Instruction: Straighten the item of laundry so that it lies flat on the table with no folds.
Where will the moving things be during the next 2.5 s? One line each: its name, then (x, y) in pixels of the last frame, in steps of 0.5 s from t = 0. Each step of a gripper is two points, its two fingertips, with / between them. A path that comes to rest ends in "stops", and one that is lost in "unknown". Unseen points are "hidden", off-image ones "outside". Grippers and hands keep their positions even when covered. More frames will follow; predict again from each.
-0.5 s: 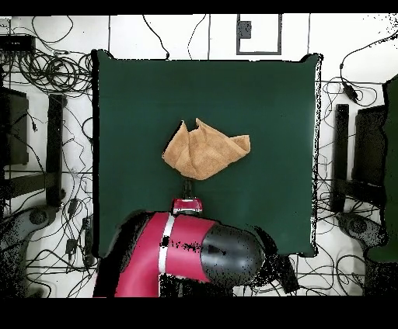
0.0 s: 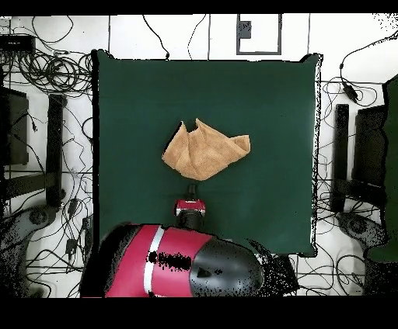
gripper: (192, 187)/(192, 187) (198, 195)/(198, 195) (198, 209)/(198, 209) (183, 244)/(183, 244) (166, 272)/(166, 272) (161, 280)/(161, 280)

